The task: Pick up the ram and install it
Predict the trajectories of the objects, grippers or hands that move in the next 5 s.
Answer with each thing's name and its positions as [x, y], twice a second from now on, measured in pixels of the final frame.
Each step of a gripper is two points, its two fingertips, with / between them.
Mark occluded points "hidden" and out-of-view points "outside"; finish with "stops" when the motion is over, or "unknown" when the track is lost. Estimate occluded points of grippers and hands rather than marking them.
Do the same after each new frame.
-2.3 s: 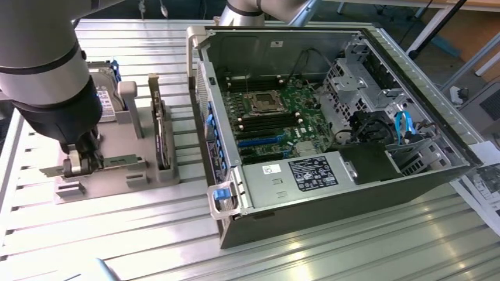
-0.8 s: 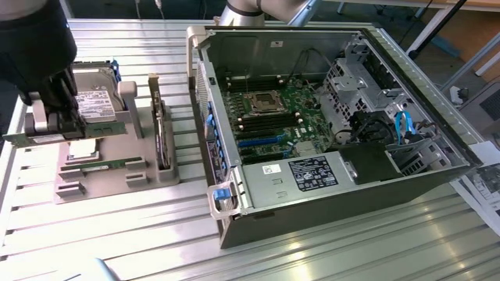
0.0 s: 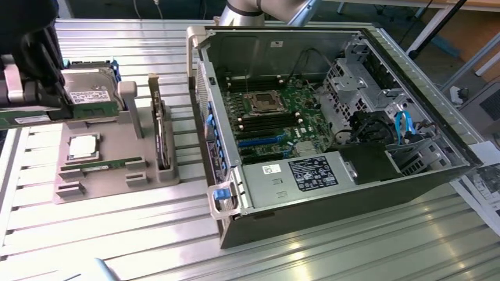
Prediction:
green RAM stick: [49, 116] [42, 104] [41, 101] [58, 99] [96, 96] [127, 94] [156, 93] [181, 91] [201, 90] [221, 88] [246, 87]
black robot gripper: [59, 118]/[60, 112] [52, 107]/[53, 100] [50, 104]/[51, 97] [67, 102]/[68, 96] [106, 100]/[106, 93] [137, 98]/[137, 92] [165, 96]/[165, 90] [190, 94]/[190, 89] [210, 92]/[209, 87] [230, 91]/[229, 86] [254, 89]/[253, 85]

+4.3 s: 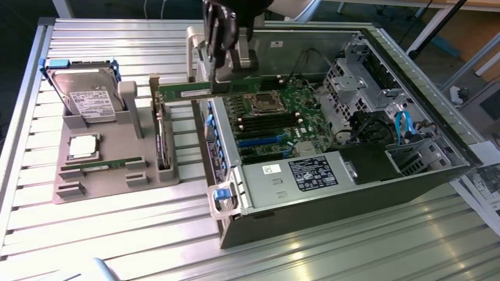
green RAM stick: [212, 89] [236, 88] [257, 86] [274, 85] [290, 84] [311, 83] [328, 82] [337, 81] stops
black robot gripper: [220, 91]/[220, 87] [244, 90]/[243, 85] [265, 89]/[264, 84] [280, 87]/[280, 83] [296, 86]/[295, 81] [317, 85]/[316, 80] [334, 84]/[333, 79] [343, 84]/[343, 79] stops

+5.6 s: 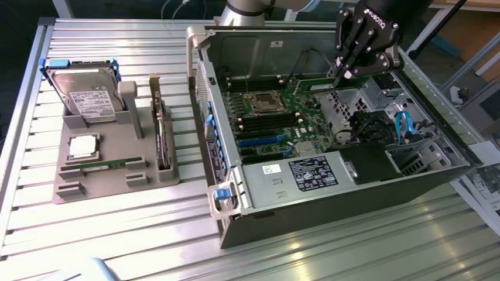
green RAM stick: [334, 83] [328, 86] [322, 88] [316, 91] [311, 95] [305, 95] [299, 95] [293, 96] [288, 99] [283, 101] [280, 104]
black robot gripper: [339, 85]/[338, 80] [333, 88]/[332, 84] [328, 91]/[327, 86] [322, 93]/[321, 89] [316, 97]/[315, 92] [310, 98]/[309, 93] [304, 98]/[303, 93] [298, 99]/[298, 94] [293, 100]/[292, 96] [287, 102]/[287, 98] [285, 106]/[284, 102]

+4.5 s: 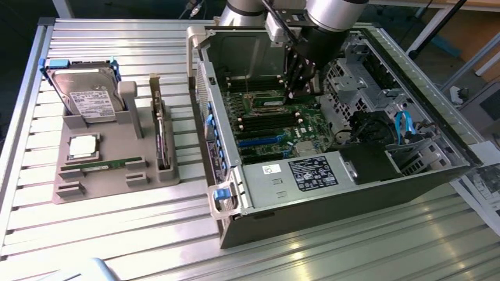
green RAM stick: [283, 101] [280, 104] [278, 108] [276, 112] [274, 115] [274, 117] [274, 118] stops
black robot gripper: [287, 102]/[287, 98] [285, 106]/[284, 102] [282, 109]/[282, 105] [280, 113]/[280, 109] [279, 117]/[278, 113] [280, 118]/[279, 114] stops

